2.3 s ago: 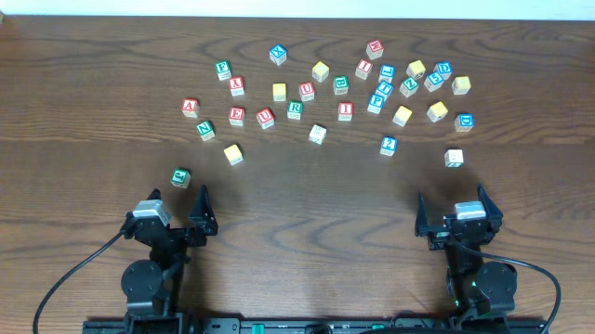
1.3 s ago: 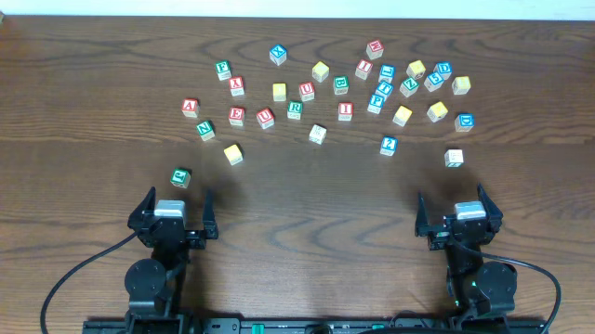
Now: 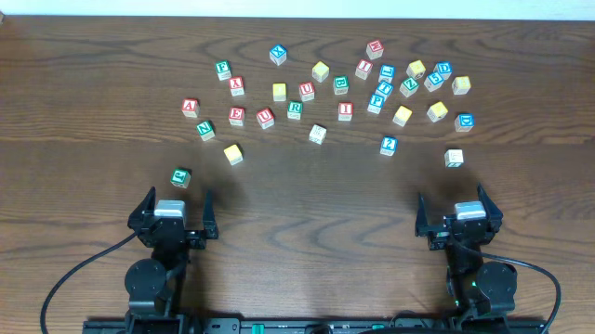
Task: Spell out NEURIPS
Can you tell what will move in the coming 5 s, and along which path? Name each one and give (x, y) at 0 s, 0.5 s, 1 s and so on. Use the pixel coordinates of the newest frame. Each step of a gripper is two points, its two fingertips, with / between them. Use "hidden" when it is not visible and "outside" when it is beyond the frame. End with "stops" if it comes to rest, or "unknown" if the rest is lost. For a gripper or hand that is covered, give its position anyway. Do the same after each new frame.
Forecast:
robot's left gripper: (156, 188)/(206, 191) (156, 189)/(206, 191) (156, 189)/(206, 191) (140, 158)/(195, 158) (171, 116)/(219, 118) (170, 121)/(216, 113) (161, 111)/(206, 96) (161, 116)/(206, 101) (166, 126)/(209, 113) (168, 113)/(211, 101) (173, 115)/(214, 103)

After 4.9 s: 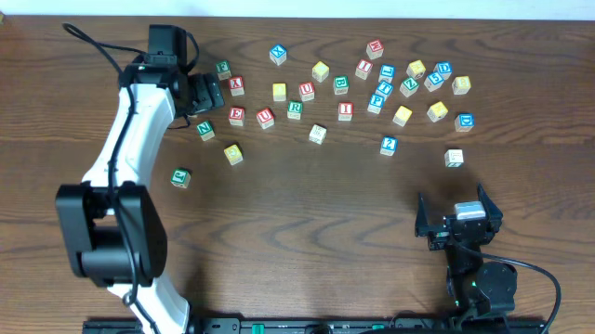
robot's left gripper: (170, 109)/(212, 97) (179, 127)/(217, 116) (180, 133)/(216, 119) (188, 132)/(223, 118) (189, 131)/(225, 117) (188, 129)/(223, 116) (186, 132)/(220, 120) (187, 133)/(220, 121) (189, 140)/(220, 129) (193, 136)/(216, 127) (198, 134)/(212, 128)

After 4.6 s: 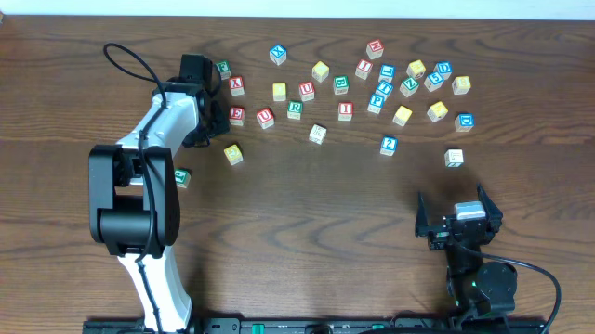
robot's left gripper: (194, 135)/(215, 127) (199, 134)/(212, 129) (201, 133)/(210, 129) (199, 131)/(209, 127) (190, 122)/(201, 118) (212, 131)/(224, 130) (234, 166)/(246, 165) (244, 168)/(255, 168) (247, 177)/(257, 177) stops

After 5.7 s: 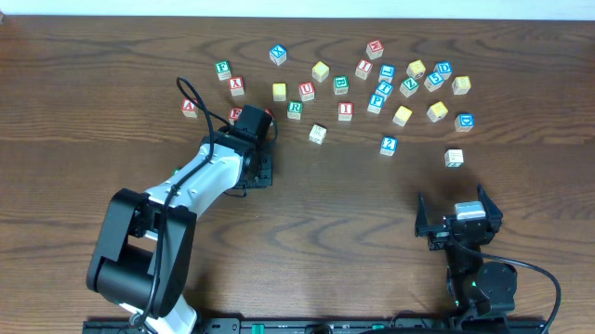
robot's left gripper: (248, 177)/(258, 177) (247, 177)/(257, 177) (243, 180)/(260, 180) (242, 180)/(260, 180) (241, 182)/(260, 182) (242, 179)/(261, 179) (246, 156)/(265, 157) (238, 111)/(259, 113) (209, 84)/(232, 84) (216, 94)/(242, 95) (219, 98)/(244, 99)

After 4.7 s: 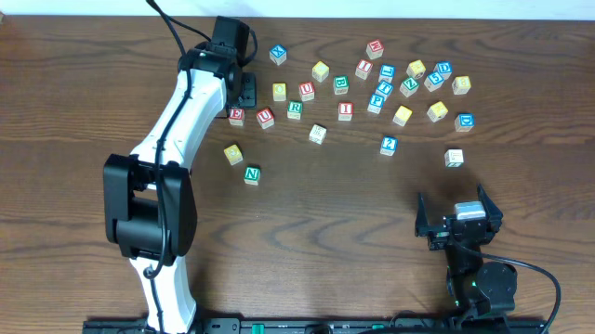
robot's left gripper: (219, 95)/(245, 96) (219, 102)/(245, 103) (220, 104)/(245, 105) (223, 115)/(246, 117) (218, 113)/(240, 115) (220, 112)/(242, 114) (222, 118)/(242, 120) (224, 116)/(243, 118) (227, 116)/(240, 117) (227, 117)/(240, 118) (229, 108)/(239, 109)

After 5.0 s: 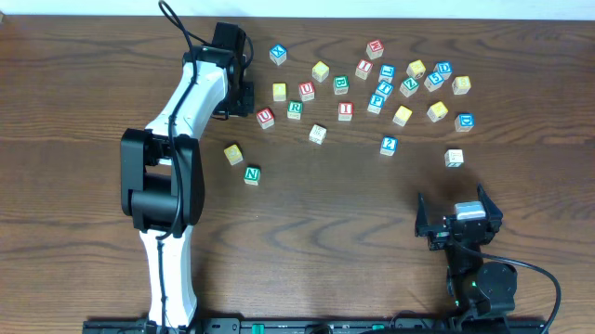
robot's left gripper: (229, 108)/(239, 109) (225, 96)/(236, 96) (236, 99)/(249, 100) (250, 159)/(262, 159) (262, 171)/(274, 171) (263, 172)/(274, 172) (266, 172)/(278, 172) (265, 177)/(276, 177) stops

